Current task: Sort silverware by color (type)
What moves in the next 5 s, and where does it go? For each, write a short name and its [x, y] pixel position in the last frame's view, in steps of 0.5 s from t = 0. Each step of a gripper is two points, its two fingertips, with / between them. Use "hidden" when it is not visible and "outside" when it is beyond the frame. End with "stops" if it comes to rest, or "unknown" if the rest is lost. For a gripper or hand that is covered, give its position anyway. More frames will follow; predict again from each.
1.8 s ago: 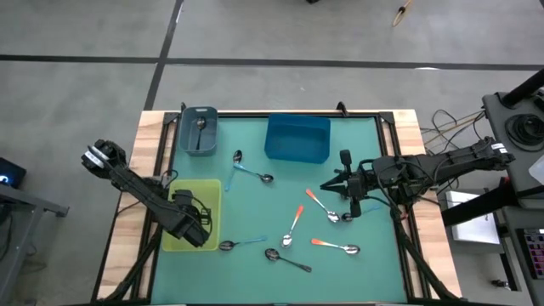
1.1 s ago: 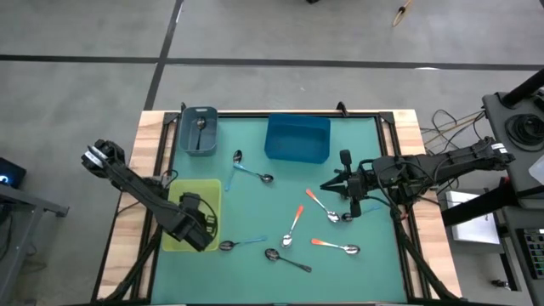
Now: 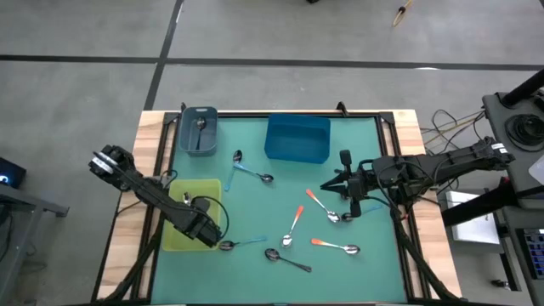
robot's left gripper: [194, 224]/[194, 224] [194, 225]/[194, 225] [202, 223]/[202, 223] [199, 215]/[199, 215] [197, 217]/[197, 217] [191, 220]/[191, 220] [188, 220]/[188, 220] [200, 220]/[200, 220] [228, 193]/[228, 193] [252, 167]/[252, 167] [256, 171]/[256, 171]
robot's right gripper: [320, 188]/[320, 188] [320, 188]/[320, 188] [320, 188]/[320, 187] [320, 182]/[320, 182] [320, 181]/[319, 181] [320, 182]/[319, 181] [320, 182]/[319, 181] [319, 181]/[319, 181] [317, 173]/[317, 172] [317, 170]/[318, 170] [318, 166]/[318, 165]

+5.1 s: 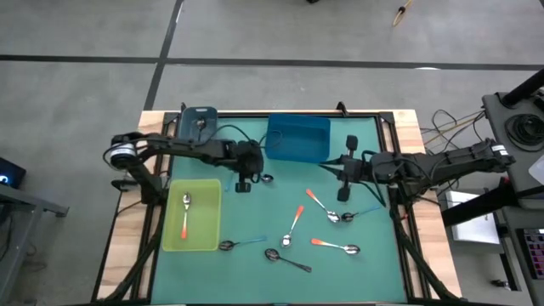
blue-handled spoon: [254, 173] [254, 173] [254, 173] [254, 173] [254, 173] [254, 172] [257, 170] [266, 161] [277, 146] [286, 130] [293, 124]
robot's left gripper: [256, 173]/[256, 173] [257, 171]/[257, 171] [256, 169]/[255, 176] [254, 171]/[254, 178] [254, 176]/[254, 176] [253, 175]/[253, 175] [256, 174]/[256, 174] [269, 163]/[269, 163] [277, 146]/[277, 146] [287, 127]/[287, 127] [296, 121]/[296, 121]
robot's right gripper: [318, 164]/[319, 164] [319, 160]/[319, 160] [319, 161]/[319, 160] [319, 161]/[319, 160] [319, 161]/[319, 160] [320, 161]/[320, 161] [320, 161]/[320, 161] [320, 162]/[320, 161] [322, 161]/[322, 161] [331, 160]/[331, 159] [333, 159]/[333, 159]

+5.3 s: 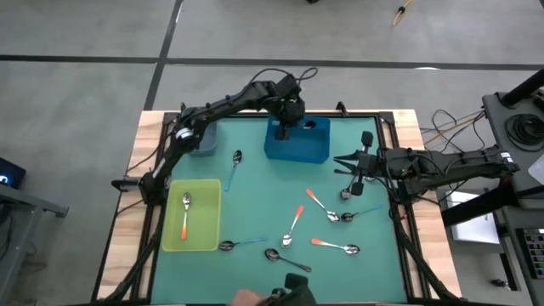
blue-handled spoon: [295, 124] [292, 123] [297, 129] [295, 132] [294, 134] [292, 138] [292, 142] stops
robot's left gripper: [295, 125]/[295, 125] [294, 124]/[294, 124] [299, 130]/[299, 130] [298, 135]/[298, 135] [297, 135]/[297, 135] [295, 136]/[295, 137] [295, 136]/[295, 137] [296, 130]/[296, 131] [293, 123]/[293, 123] [278, 116]/[278, 116] [256, 117]/[256, 117]
robot's right gripper: [333, 159]/[333, 159] [333, 159]/[333, 159] [333, 159]/[333, 159] [333, 159]/[333, 159] [333, 159]/[333, 159] [333, 159]/[333, 159] [333, 159]/[333, 159] [333, 158]/[333, 157] [319, 144]/[319, 143] [304, 123]/[304, 123] [286, 117]/[286, 117]

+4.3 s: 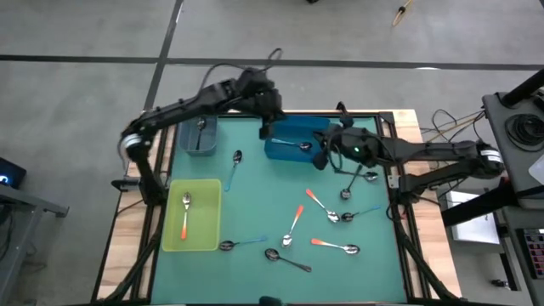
robot's left gripper: [286, 118]/[286, 118] [264, 118]/[264, 118] [251, 118]/[251, 118] [253, 118]/[253, 118] [255, 119]/[255, 119] [254, 120]/[254, 120] [251, 114]/[251, 114] stops
robot's right gripper: [311, 131]/[311, 131] [291, 116]/[291, 116] [282, 124]/[282, 123] [285, 140]/[285, 140] [287, 148]/[287, 148] [288, 148]/[288, 148] [290, 148]/[290, 148] [293, 140]/[294, 140] [292, 148]/[293, 148] [295, 144]/[295, 143] [296, 135]/[296, 134]

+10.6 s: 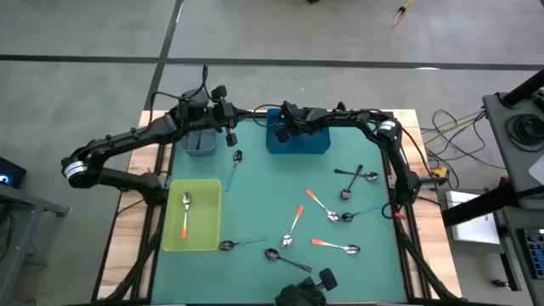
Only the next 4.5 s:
robot's left gripper: [251, 113]/[251, 113] [251, 114]/[251, 114] [257, 135]/[257, 135] [257, 154]/[257, 154] [246, 172]/[246, 172] [239, 173]/[239, 173] [234, 167]/[237, 170] stops
robot's right gripper: [293, 124]/[294, 124] [294, 125]/[294, 125] [297, 141]/[298, 140] [305, 157]/[305, 156] [302, 151]/[302, 151] [302, 146]/[302, 145] [303, 145]/[303, 145] [305, 140]/[305, 140] stops

